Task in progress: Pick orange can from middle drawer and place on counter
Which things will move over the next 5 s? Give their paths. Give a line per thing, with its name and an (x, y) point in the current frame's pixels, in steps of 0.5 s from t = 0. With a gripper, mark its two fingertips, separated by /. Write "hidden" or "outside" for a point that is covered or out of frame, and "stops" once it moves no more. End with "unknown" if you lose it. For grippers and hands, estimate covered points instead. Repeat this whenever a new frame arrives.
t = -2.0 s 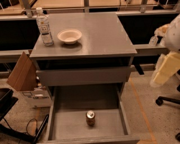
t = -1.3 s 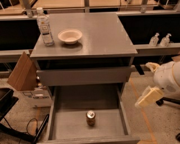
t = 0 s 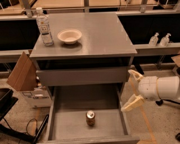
robot gripper: (122, 110)/(129, 71) (105, 118)/(113, 82) (88, 126)/(95, 93) (82, 129)/(87, 97) (84, 129)/(89, 98) (88, 128)/(93, 98) (87, 128)/(92, 99) (87, 129)/(91, 100) (90, 130)/(94, 101) (88, 129)/(92, 103) (83, 127)/(85, 108)

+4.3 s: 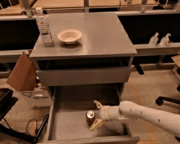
orange can: (91, 118) (89, 119) (86, 120) (86, 121) (86, 121) (86, 121) (86, 121) (87, 117) (89, 110) (96, 101) (103, 89)
robot gripper: (90, 130)/(94, 101) (85, 128)/(87, 107) (80, 125)/(82, 111) (81, 124)/(82, 113) (81, 124)/(82, 113) (81, 124)/(82, 113) (81, 124)/(82, 113) (81, 120)/(83, 109) (83, 113)/(84, 103) (88, 101)/(90, 92) (93, 87)/(96, 79)

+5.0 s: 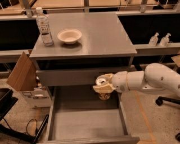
orange can: (103, 89) (105, 78) (107, 67) (111, 52) (116, 28) (119, 14) (118, 17) (114, 24) (112, 29) (111, 28) (110, 28)
robot gripper: (93, 87)/(96, 79) (95, 75)/(99, 68) (97, 63)/(101, 56) (101, 45)/(105, 41) (107, 19)/(110, 16) (112, 3)/(114, 1) (112, 7)/(115, 6) (107, 16)/(110, 14) (104, 23)/(107, 20) (103, 23)/(107, 20) (102, 24)/(106, 19)

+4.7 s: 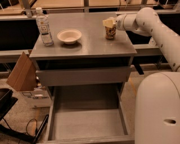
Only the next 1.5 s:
robot gripper: (103, 23)/(106, 20) (101, 24)/(106, 19) (99, 24)/(106, 18) (98, 23)/(107, 17)

